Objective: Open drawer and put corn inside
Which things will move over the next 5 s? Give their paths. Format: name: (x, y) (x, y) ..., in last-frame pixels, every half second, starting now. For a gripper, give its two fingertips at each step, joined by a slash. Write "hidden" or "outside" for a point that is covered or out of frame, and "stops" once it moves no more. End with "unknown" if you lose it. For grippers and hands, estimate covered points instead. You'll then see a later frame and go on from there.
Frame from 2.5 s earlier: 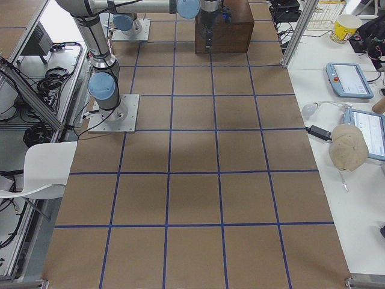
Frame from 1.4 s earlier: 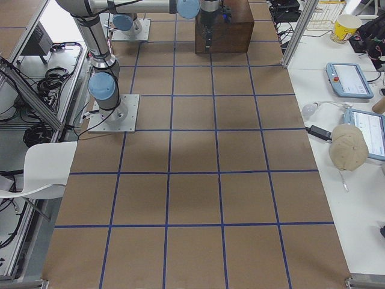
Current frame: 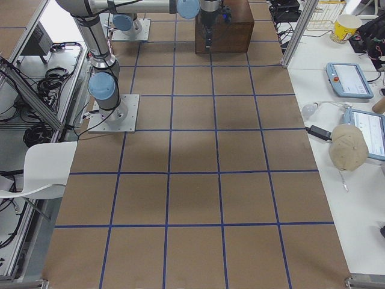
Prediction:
robot's left gripper: outside outside outside outside outside/(211, 3) (209, 4)/(210, 6) (209, 6)/(211, 8) (209, 10)/(210, 11) (208, 11)/(209, 12) stops

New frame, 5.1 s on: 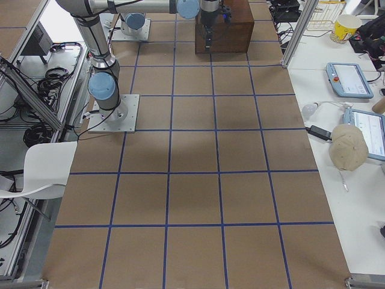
robot's left gripper: (208, 13)/(209, 14) (208, 12)/(210, 14) (208, 11)/(210, 13) (208, 11)/(210, 14) (208, 10)/(209, 13) (207, 9)/(209, 11) (206, 7)/(209, 10) (206, 6)/(207, 8) (206, 5)/(207, 8) stops

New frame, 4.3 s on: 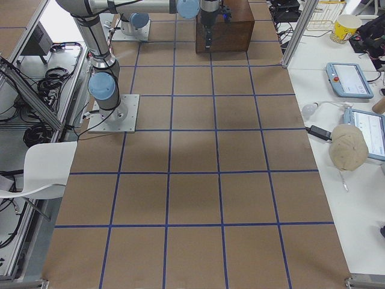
robot's left gripper: (206, 5)/(207, 7) (205, 4)/(206, 6) (206, 0)/(207, 2) outside outside outside/(205, 4) (202, 3)/(205, 7) (202, 5)/(205, 8) (202, 6)/(204, 8) (203, 5)/(204, 6) outside

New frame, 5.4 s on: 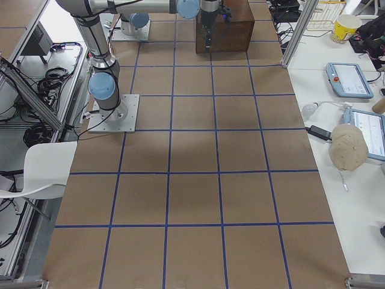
robot's left gripper: outside outside outside/(212, 1) (211, 4)/(211, 5) (212, 3)/(211, 6) outside/(212, 1) outside outside outside outside outside

